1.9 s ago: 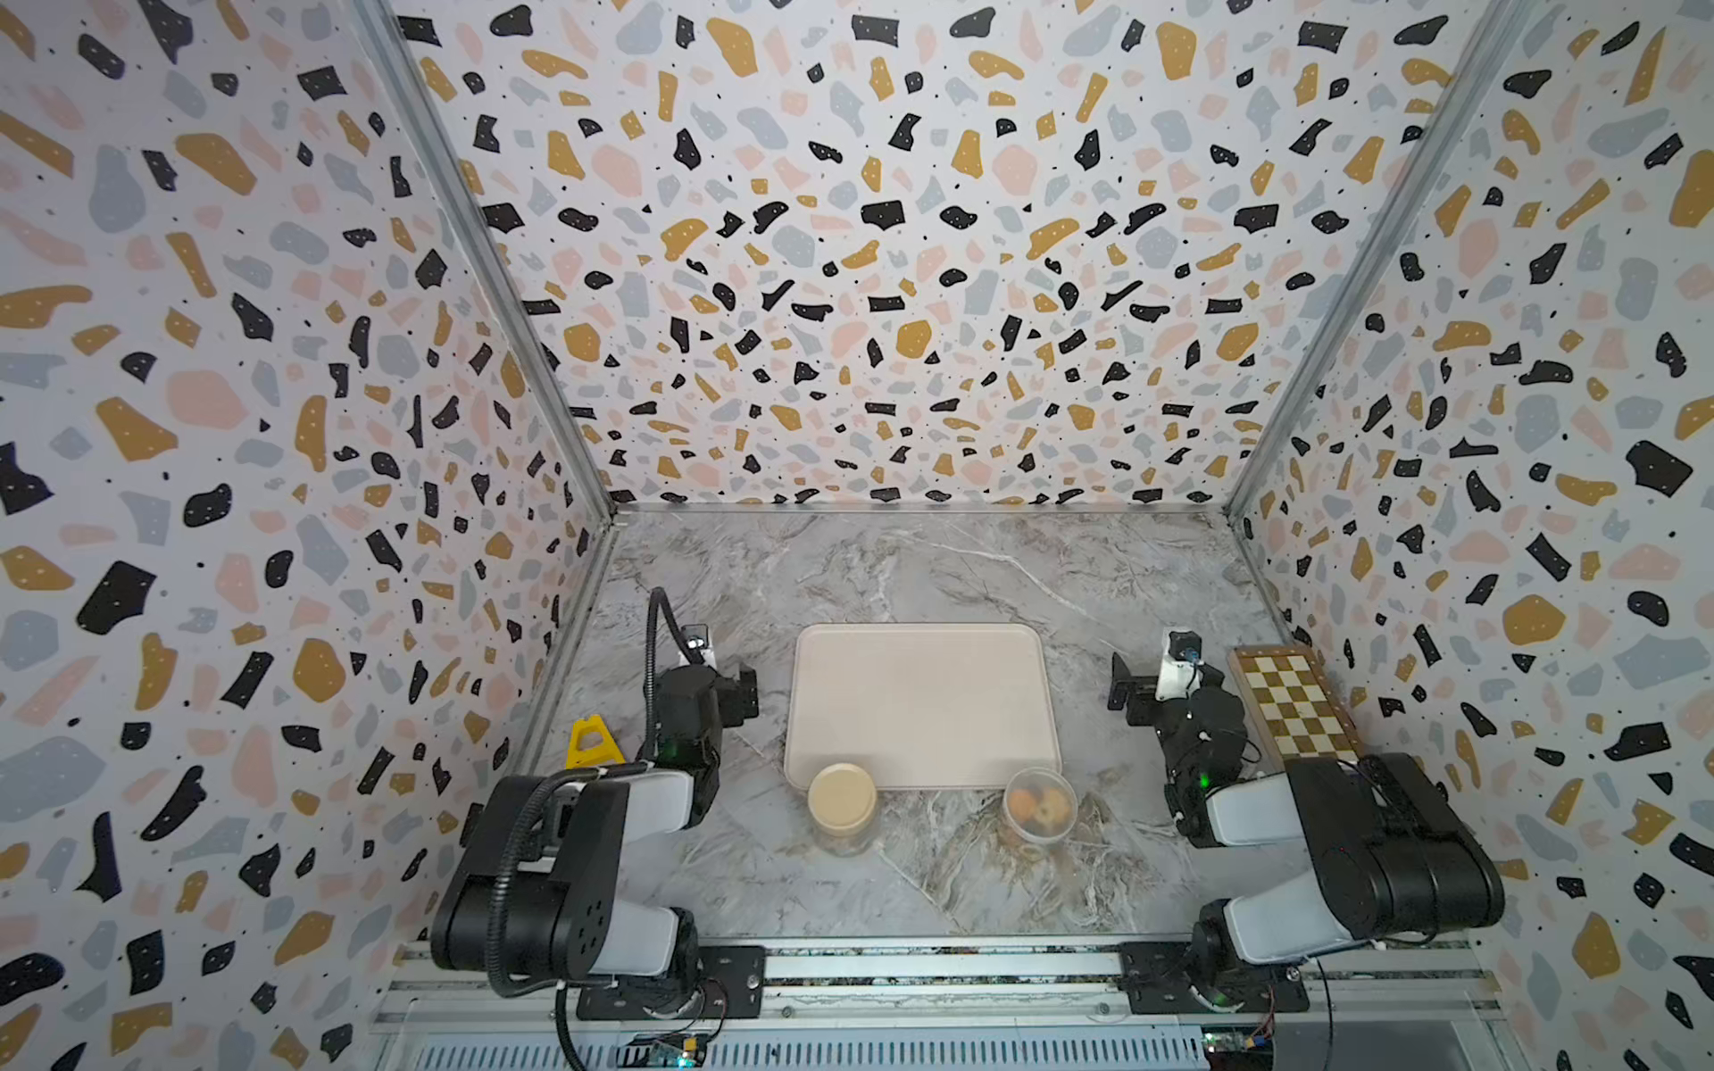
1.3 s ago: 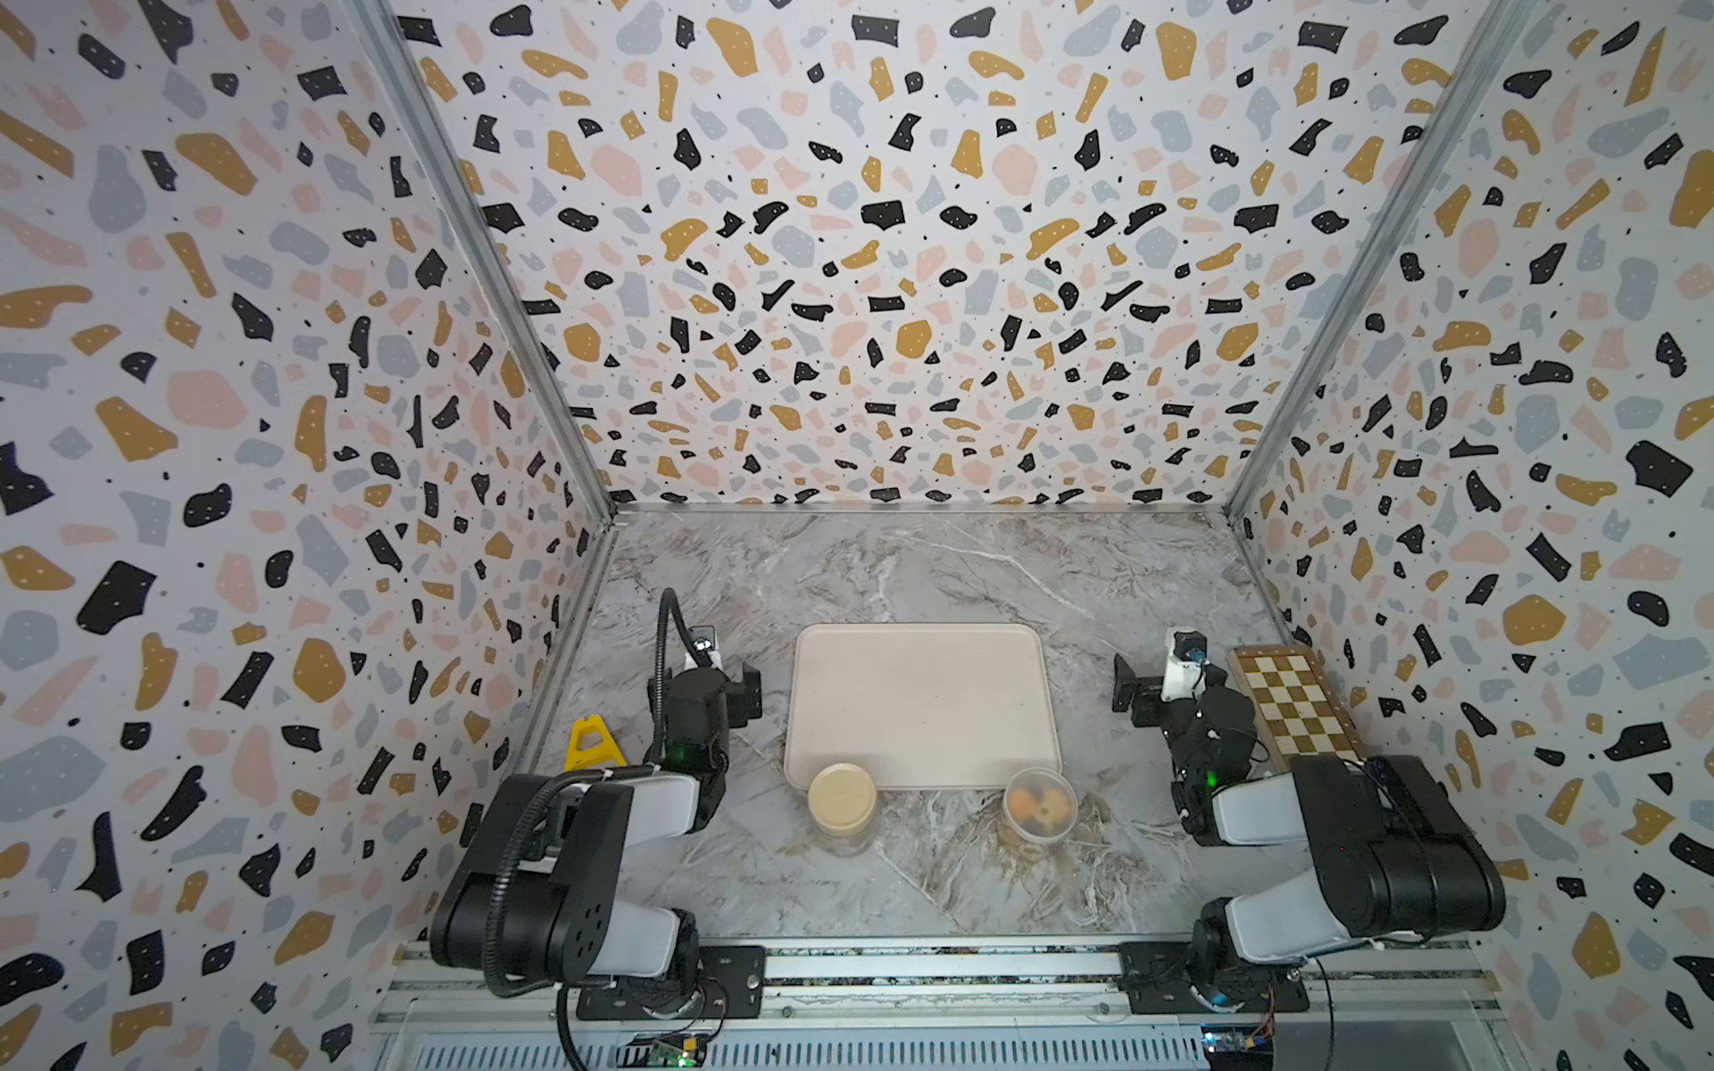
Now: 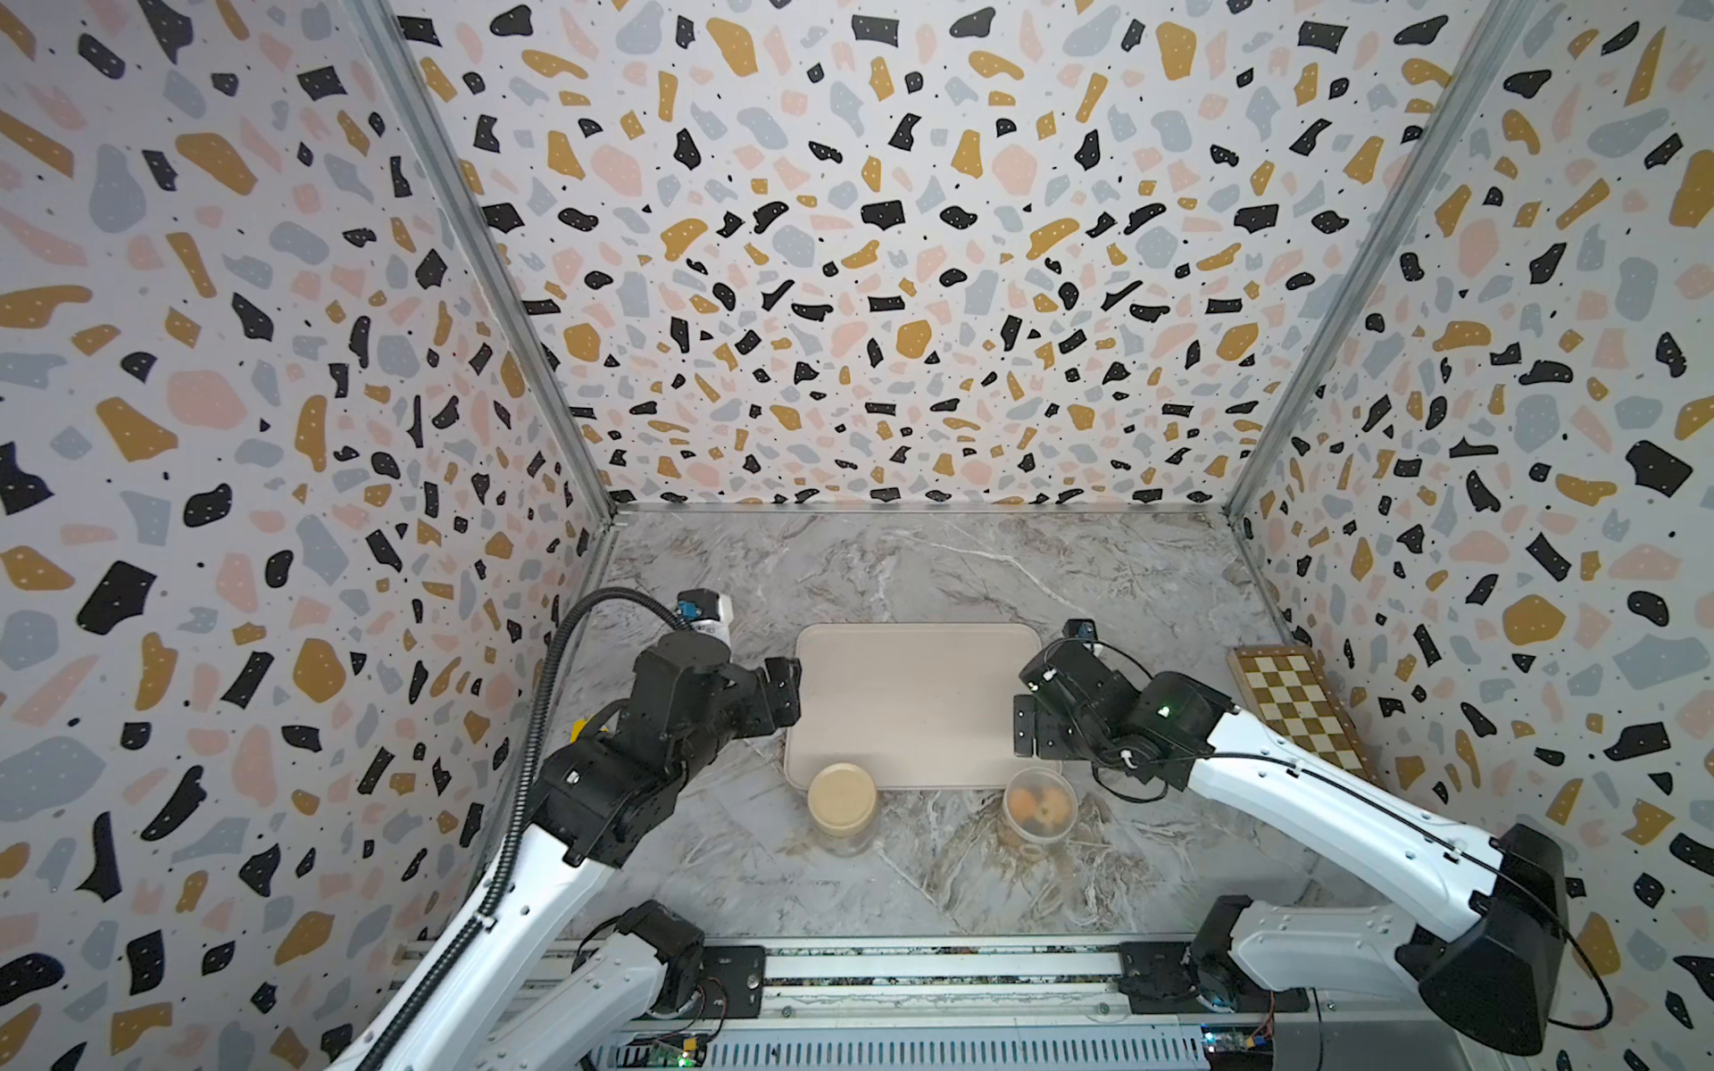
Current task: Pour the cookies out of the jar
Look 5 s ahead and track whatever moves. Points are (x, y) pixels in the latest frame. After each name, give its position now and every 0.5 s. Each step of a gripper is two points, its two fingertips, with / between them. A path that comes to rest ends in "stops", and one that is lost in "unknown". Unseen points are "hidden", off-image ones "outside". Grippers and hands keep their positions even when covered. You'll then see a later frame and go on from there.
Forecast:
clear plastic jar: (1036, 811) (1036, 811) (1036, 811) (1036, 811) hidden (999, 768) (962, 692) (937, 703) (925, 715) (913, 715) (902, 715)
clear jar lid: (1039, 801) (1039, 801) (1039, 801) hidden hidden hidden (984, 683) (961, 692) (950, 701) (940, 699) (931, 697)
small orange and brown cookies: (1039, 806) (1039, 806) hidden hidden hidden (989, 776) (954, 694) (926, 708) (914, 721) (901, 722) (889, 723)
robot's left gripper: (731, 676)/(798, 666) (761, 710)/(831, 702) (766, 726)/(834, 717) (769, 728)/(836, 720) (768, 726)/(837, 721) (822, 712)/(874, 729) (876, 703)/(914, 751) (887, 704)/(920, 774) (899, 692)/(928, 768) stops
robot's right gripper: (1021, 720)/(1099, 721) (998, 775)/(1072, 768) (1005, 809)/(1078, 801) (1017, 826)/(1082, 820) (1016, 824)/(1081, 818) (981, 768)/(1043, 763) (949, 694)/(1001, 689) (929, 710)/(968, 702) (917, 736)/(948, 725) (906, 739)/(932, 727) (900, 733)/(919, 722)

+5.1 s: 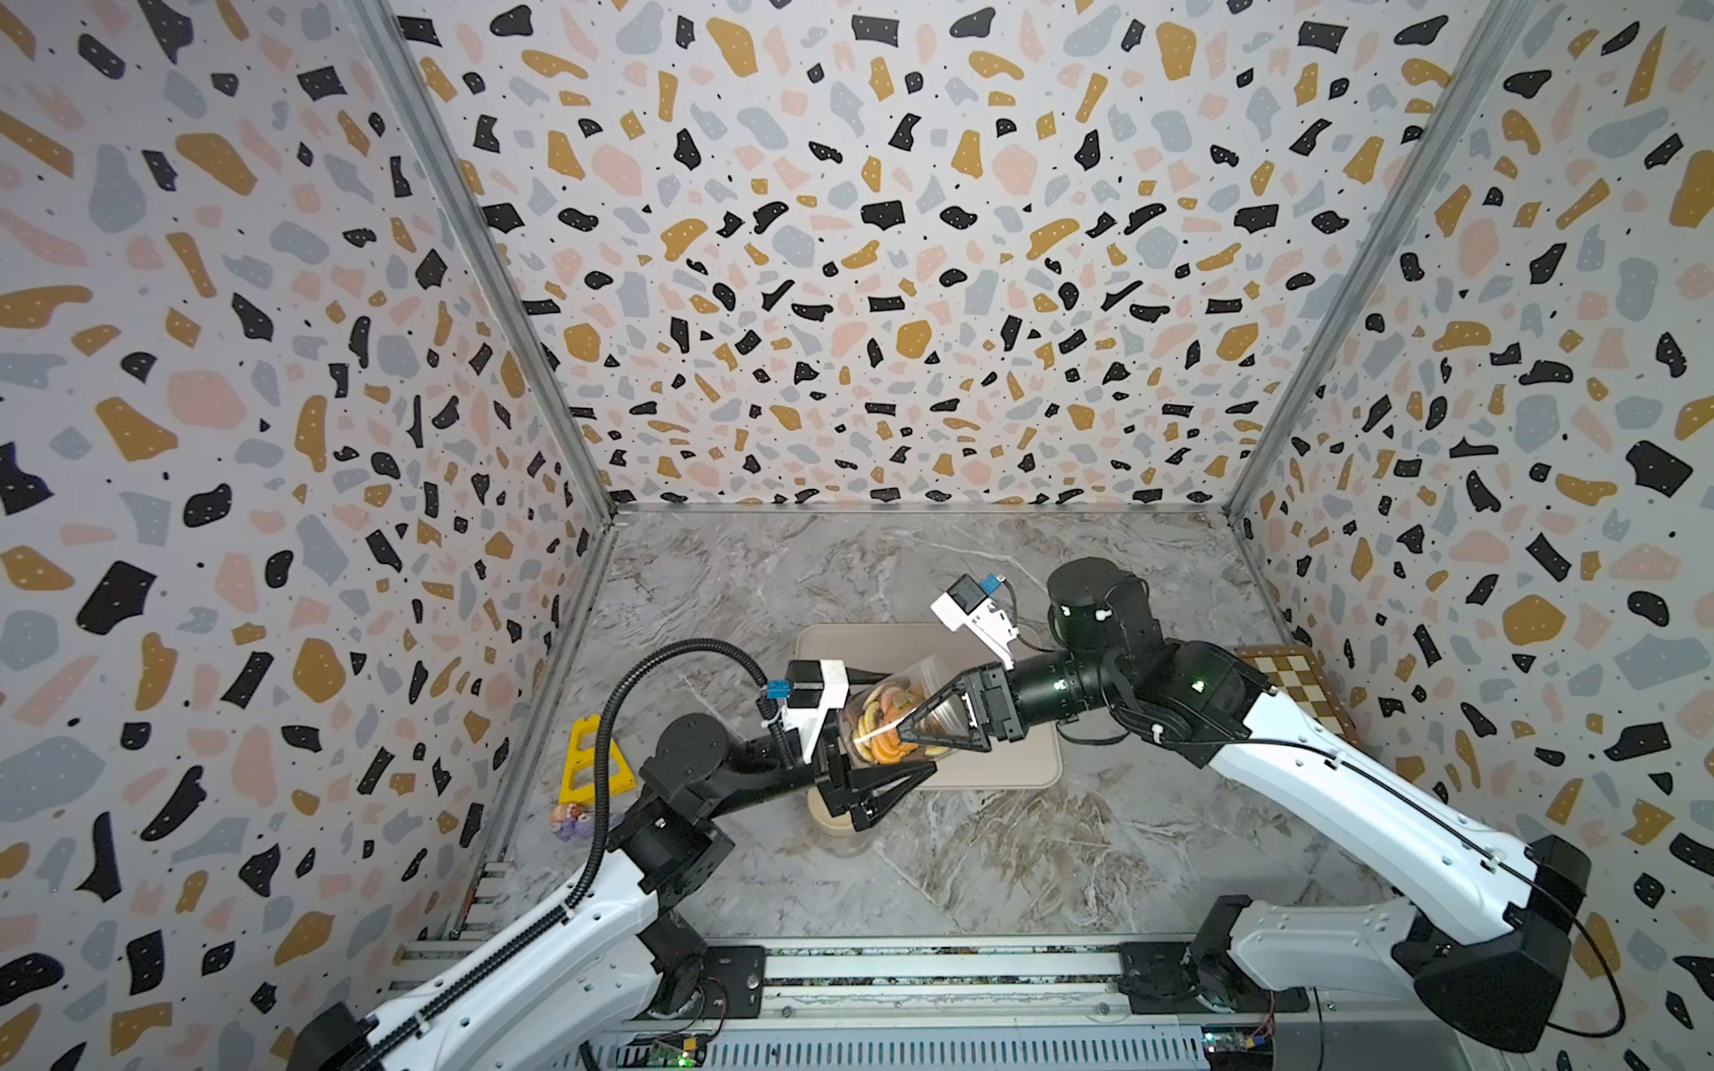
clear plastic jar: (900, 715) (892, 707) (894, 702) (903, 690) (903, 673) (906, 665) (905, 667) (905, 667) (895, 651) (889, 645) (916, 667)
clear jar lid: (929, 696) (924, 688) (926, 683) (931, 668) (926, 648) (929, 640) (932, 645) (932, 645) (921, 621) (916, 613) (943, 643)
small orange and brown cookies: (886, 723) (881, 715) (884, 710) (897, 696) (899, 683) (903, 674) (903, 672) (903, 672) (892, 656) (886, 653) (910, 675)
robot's left gripper: (907, 682)/(933, 763) (912, 679)/(935, 750) (911, 675)/(936, 738) (906, 667)/(938, 719) (895, 656)/(936, 703) (899, 646)/(940, 696) (899, 643)/(940, 695) (900, 642)/(941, 694) (900, 629)/(937, 676) (903, 627)/(928, 672) (907, 648)/(945, 703)
robot's right gripper: (899, 734)/(917, 724) (897, 728)/(914, 719) (901, 719)/(920, 712) (938, 667)/(966, 669) (967, 620)/(1006, 633) (933, 625)/(963, 658) (927, 622)/(958, 664) (920, 626)/(948, 662) (914, 614)/(939, 634) (917, 618)/(937, 615) (953, 608)/(995, 645)

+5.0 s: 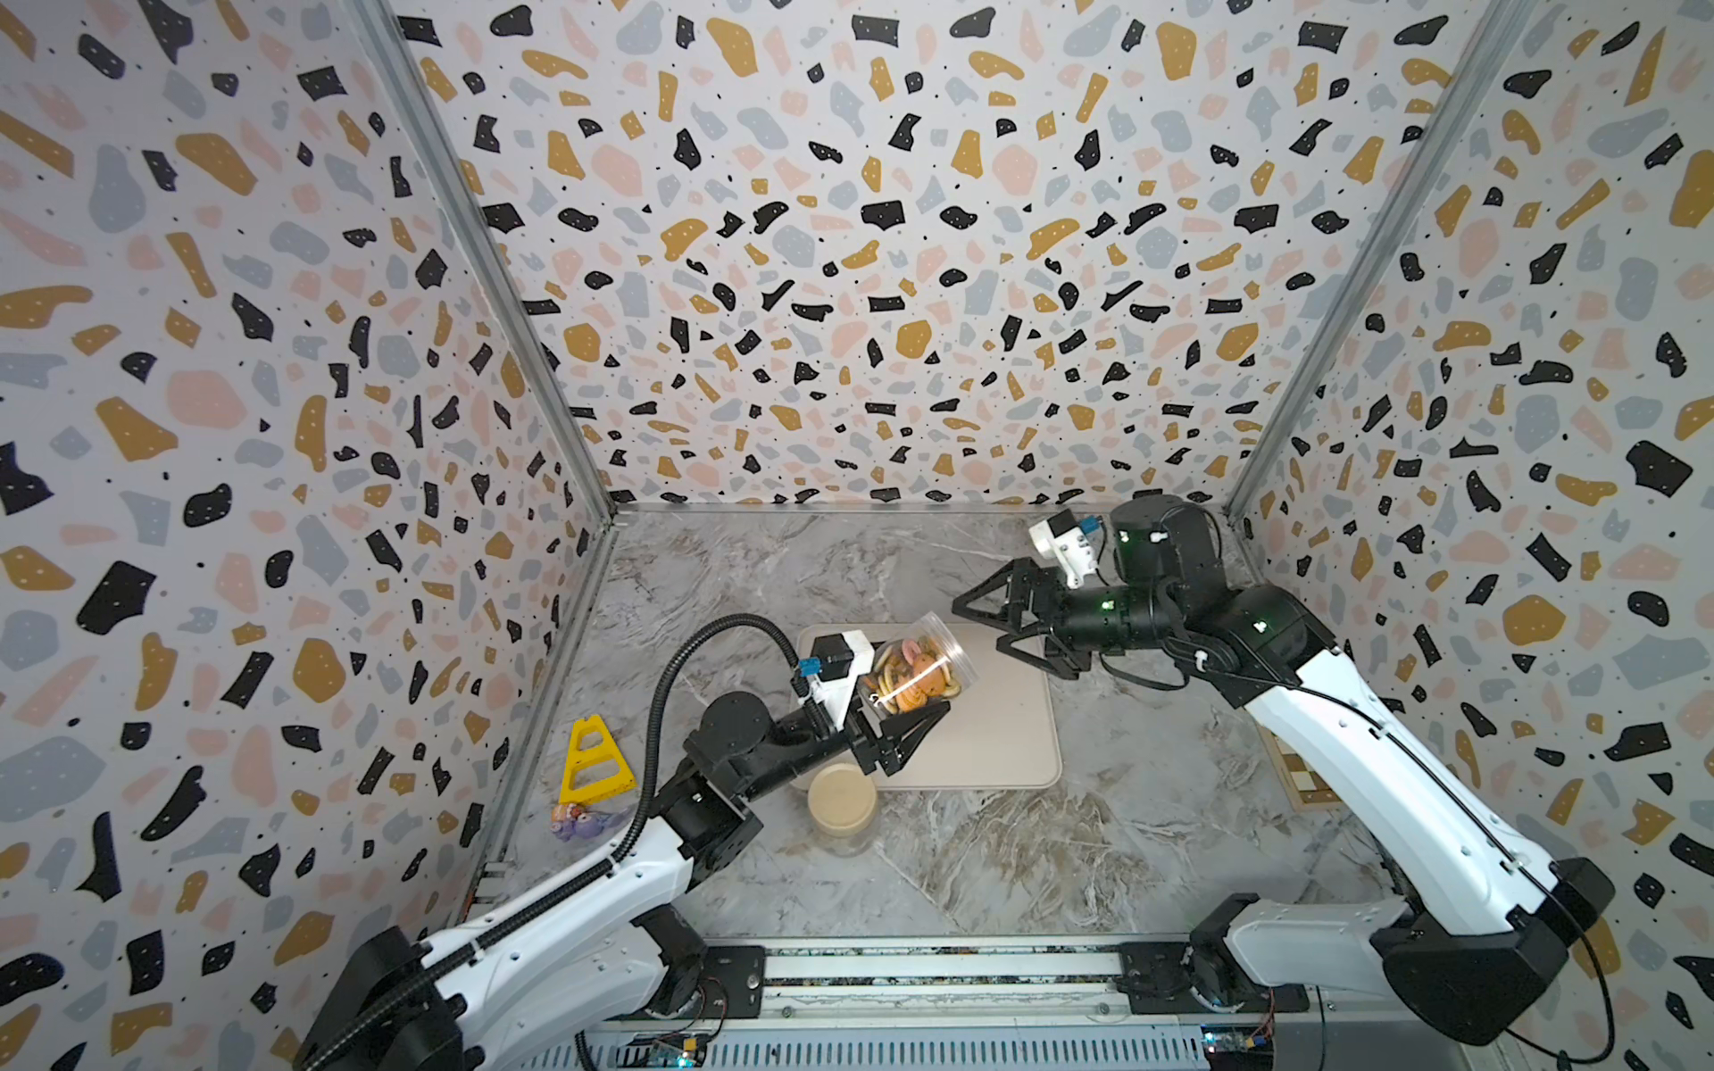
clear jar lid: (943, 643) (943, 651) (942, 645) (933, 630) (921, 611) (927, 612) (945, 635) (951, 651) (951, 651) (948, 644) (929, 617)
robot's left gripper: (907, 648)/(945, 703) (906, 639)/(947, 698) (906, 635)/(947, 693) (903, 626)/(943, 678) (897, 620)/(930, 666) (901, 622)/(938, 670) (909, 639)/(949, 695) (912, 645)/(950, 704) (913, 646)/(951, 704) (912, 640)/(950, 698) (905, 625)/(939, 671)
robot's right gripper: (953, 608)/(995, 645) (929, 626)/(969, 673) (920, 628)/(956, 669) (911, 617)/(945, 643) (909, 619)/(945, 627) (947, 617)/(987, 638) (956, 597)/(994, 638) (940, 615)/(981, 661) (930, 623)/(970, 669) (929, 623)/(962, 663) (917, 609)/(946, 626)

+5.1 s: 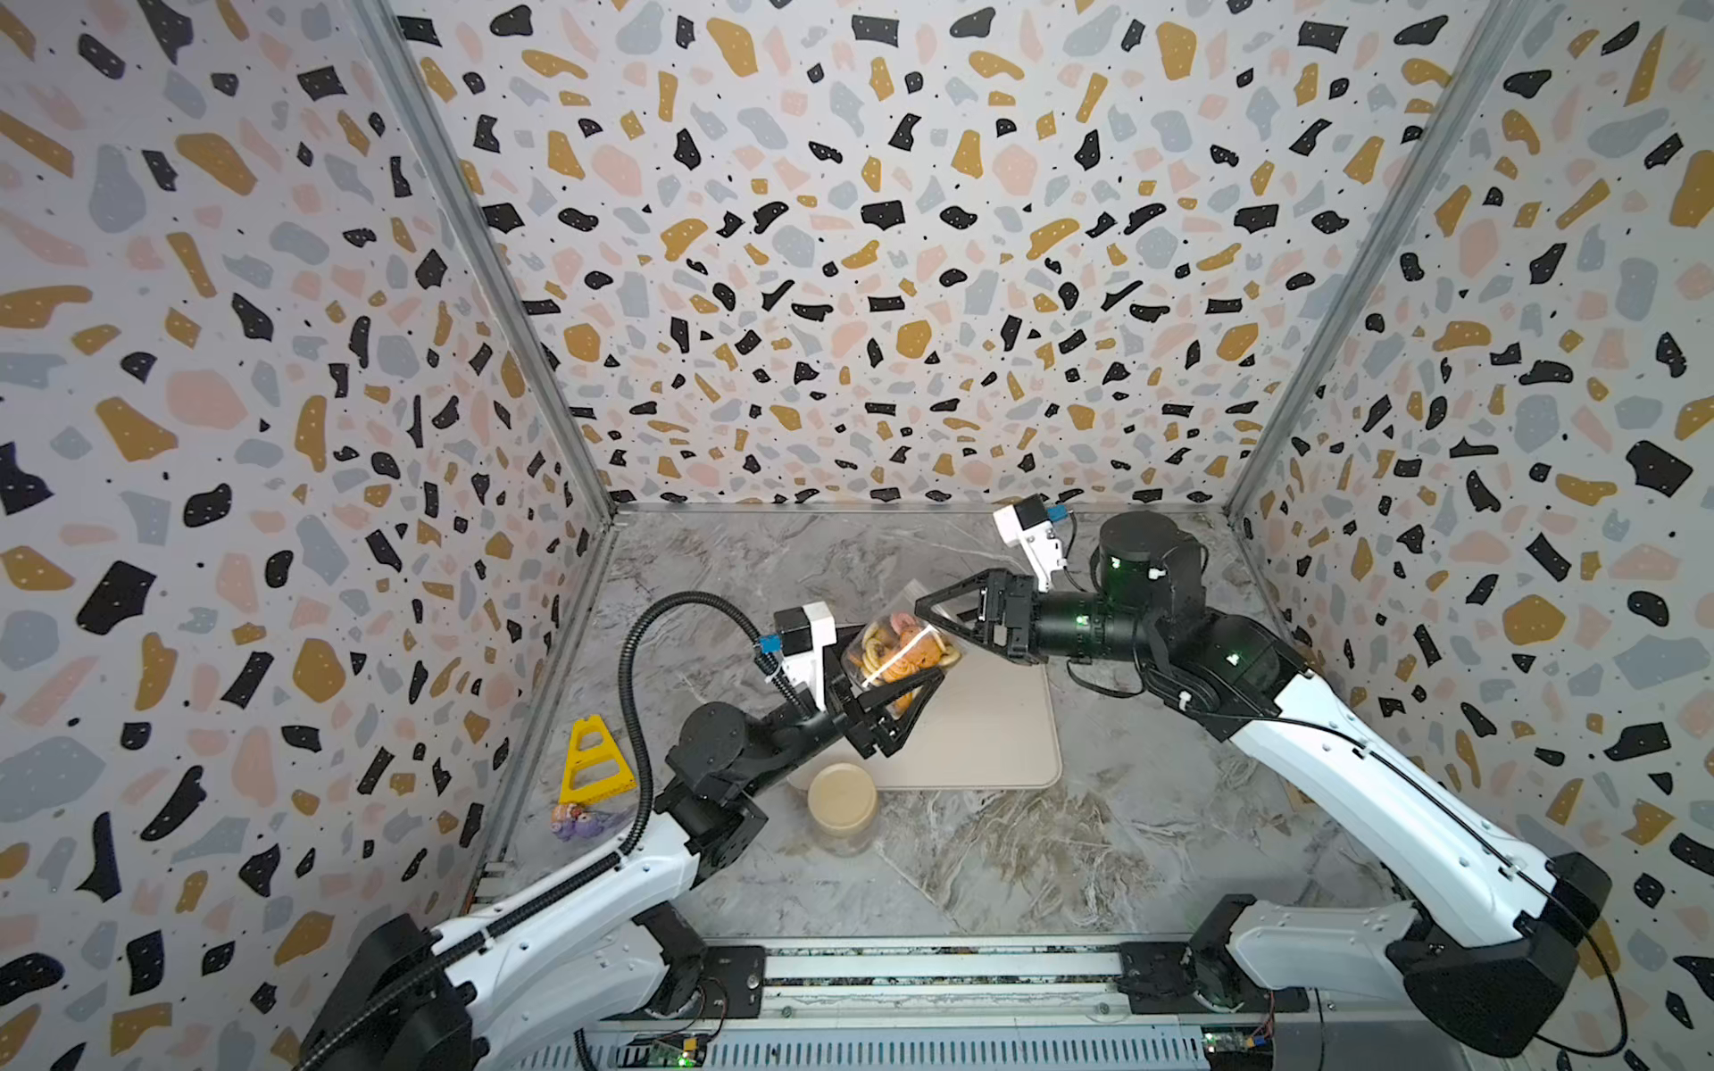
clear plastic jar: (900, 645) (910, 653) (920, 670) (924, 677) (924, 677) (922, 672) (916, 662) (898, 644) stops
clear jar lid: (927, 613) (940, 627) (949, 648) (953, 660) (953, 661) (952, 653) (945, 636) (925, 608) (914, 592) (922, 576) (948, 584)
small orange and brown cookies: (895, 653) (905, 661) (914, 678) (919, 685) (919, 683) (917, 677) (911, 667) (893, 652) stops
robot's left gripper: (905, 625)/(938, 670) (908, 630)/(943, 682) (910, 657)/(949, 714) (911, 656)/(949, 716) (911, 653)/(950, 712) (911, 648)/(950, 708) (908, 635)/(950, 691) (904, 621)/(936, 669) (901, 618)/(919, 663) stops
robot's right gripper: (915, 610)/(946, 626) (930, 605)/(965, 626) (960, 606)/(998, 649) (952, 625)/(990, 679) (932, 627)/(971, 682) (929, 627)/(963, 677) (923, 612)/(957, 652) (909, 600)/(942, 615) (902, 602)/(926, 590) (914, 625)/(927, 587) (935, 579)/(944, 525)

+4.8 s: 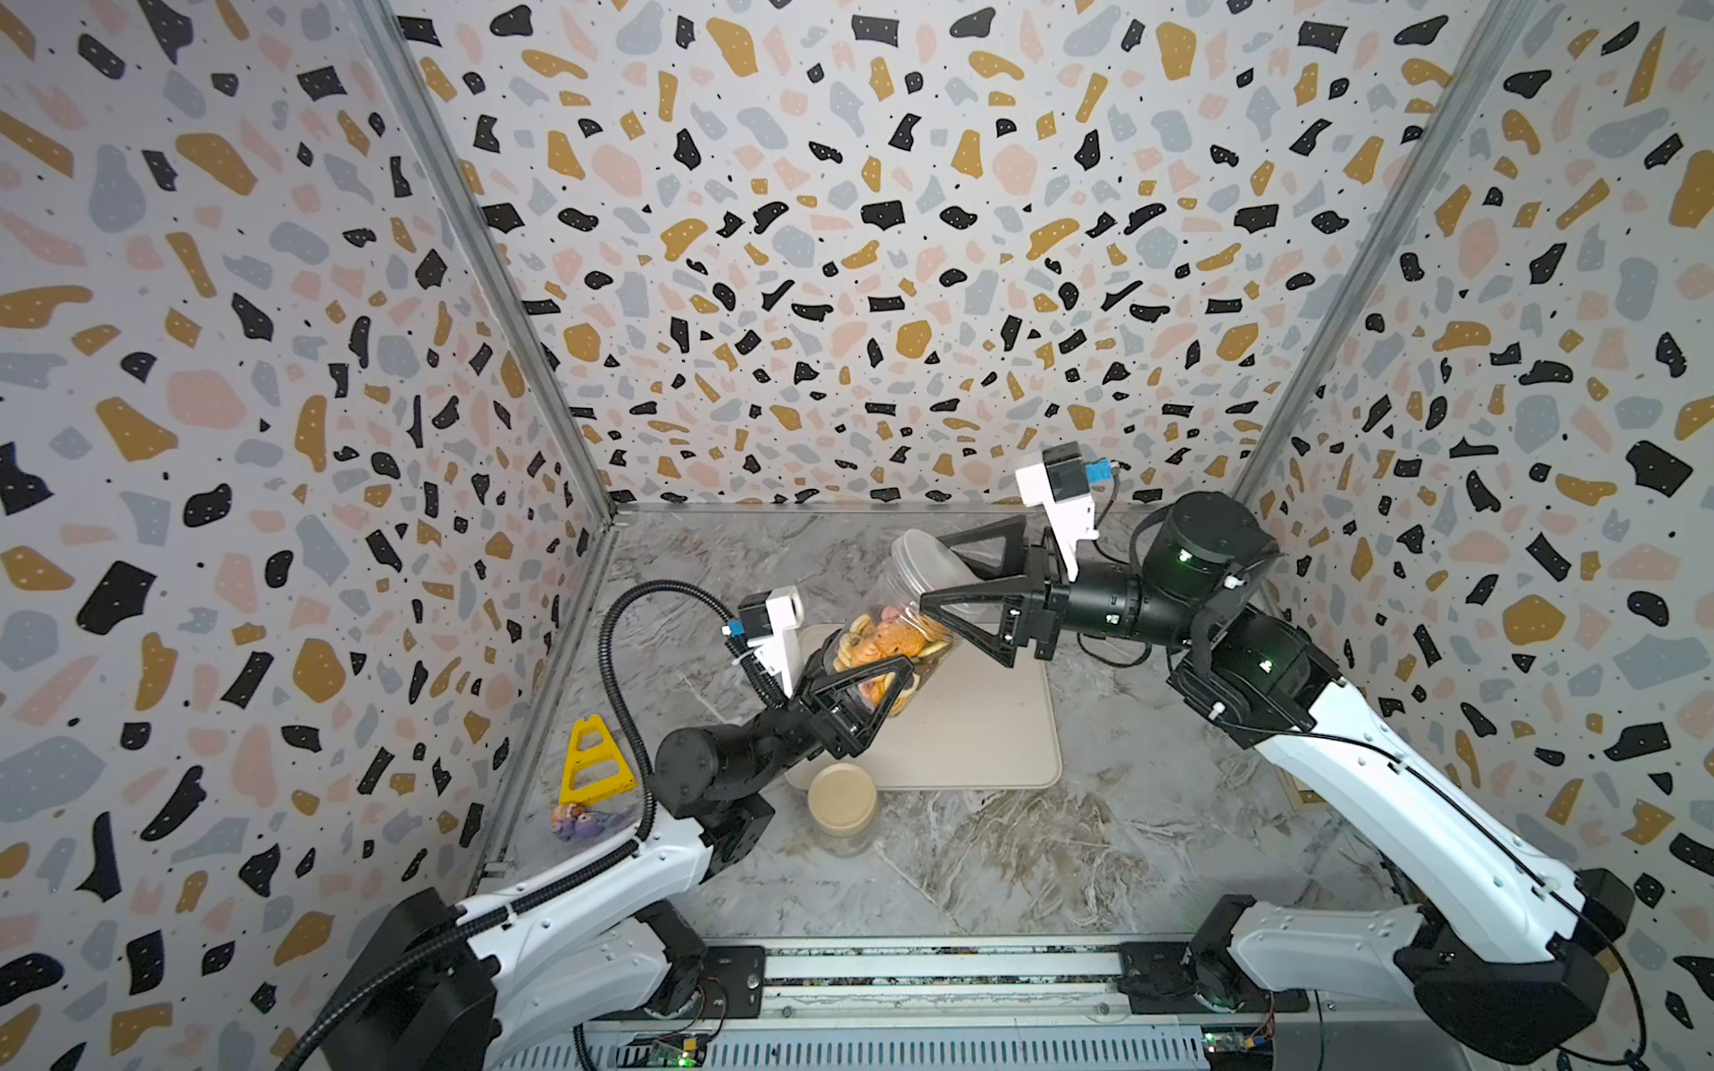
clear plastic jar: (886, 648) (894, 653) (902, 658) (908, 661) (910, 666) (920, 667) (940, 662) (965, 672) (962, 668) (949, 666) (945, 672)
clear jar lid: (927, 565) (993, 621) (1059, 678) (1111, 723) stops
small orange and brown cookies: (884, 651) (892, 655) (901, 660) (908, 664) (910, 669) (917, 672) (937, 665) (962, 675) stops
robot's left gripper: (912, 623)/(908, 661) (909, 634)/(914, 674) (917, 640)/(929, 686) (918, 645)/(934, 692) (917, 650)/(934, 697) (925, 654)/(946, 699) (946, 641)/(970, 690) (972, 666)/(999, 707) (960, 653)/(985, 692) (946, 659)/(970, 692) (947, 664)/(971, 696)
robot's right gripper: (922, 602)/(931, 550) (1008, 505)/(1051, 498) (1110, 654)/(1169, 679) (1121, 688)/(1182, 714) (1119, 702)/(1183, 729) (1134, 651)/(1205, 680) (1127, 670)/(1198, 693) (1124, 686)/(1195, 708) stops

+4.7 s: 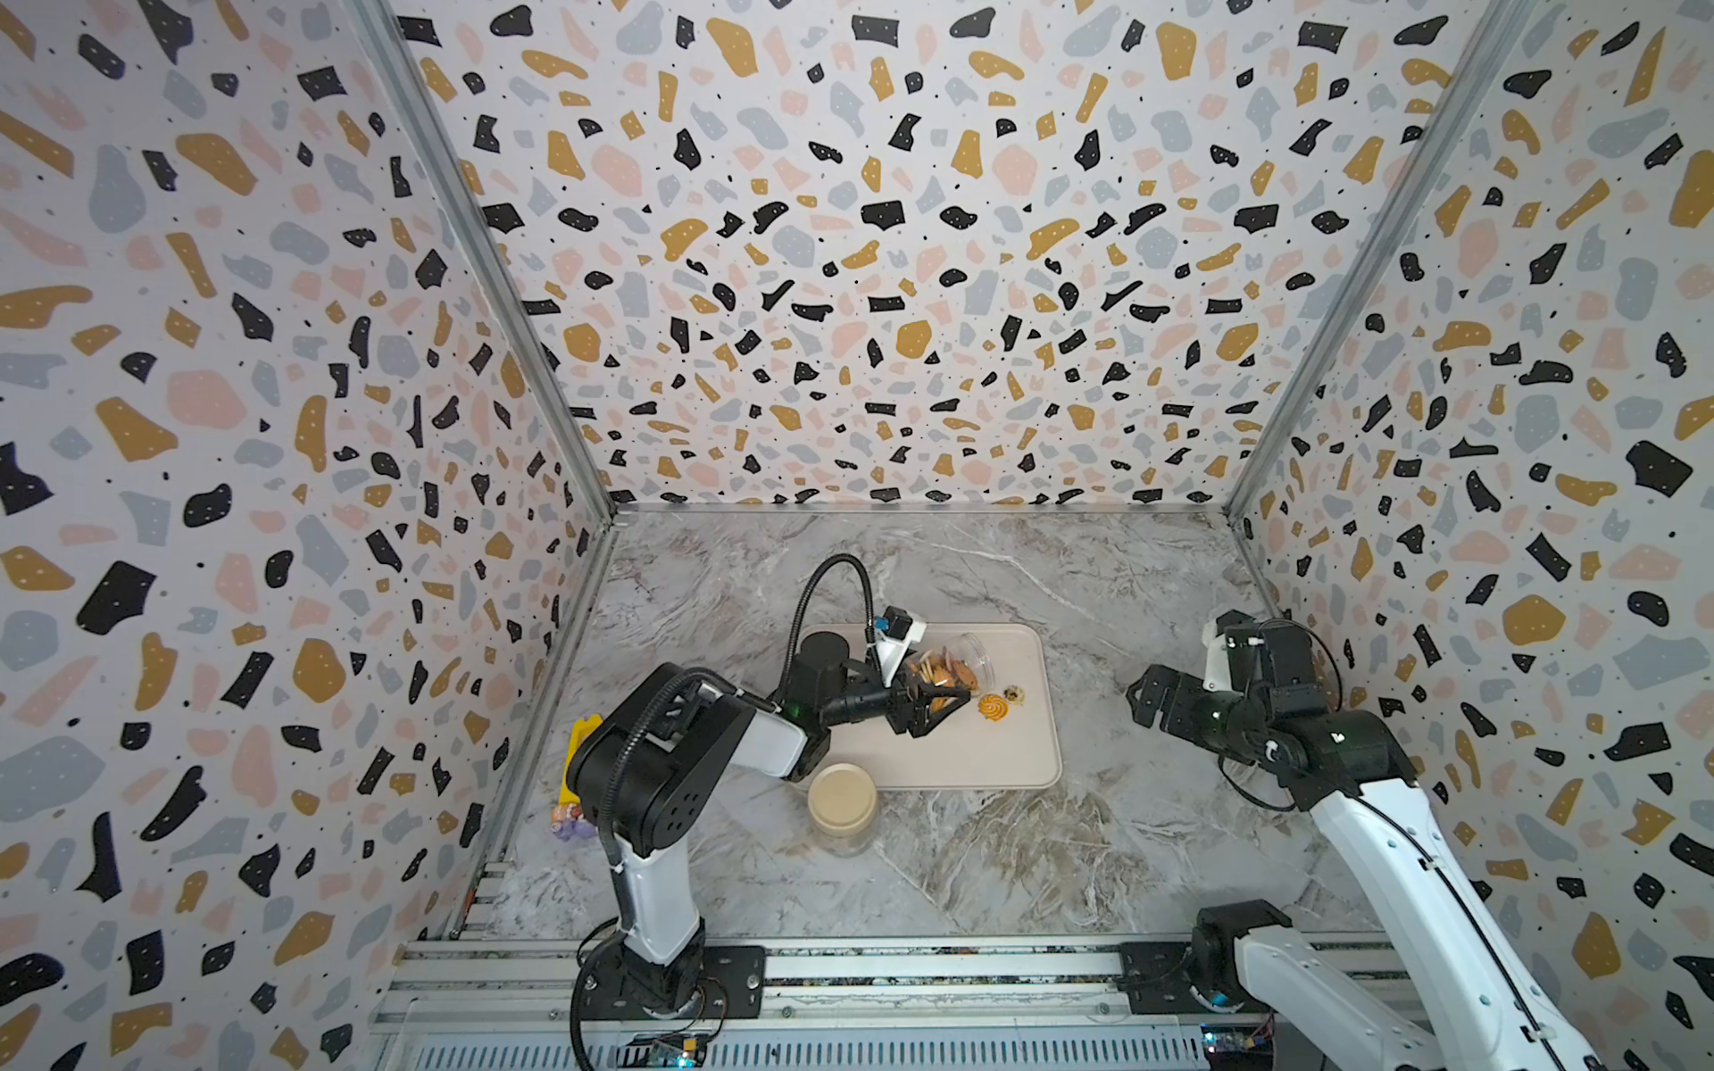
small orange and brown cookies: (967, 685) (967, 688) (967, 691) (968, 693) (973, 695) (979, 697) (985, 698) (991, 699) stops

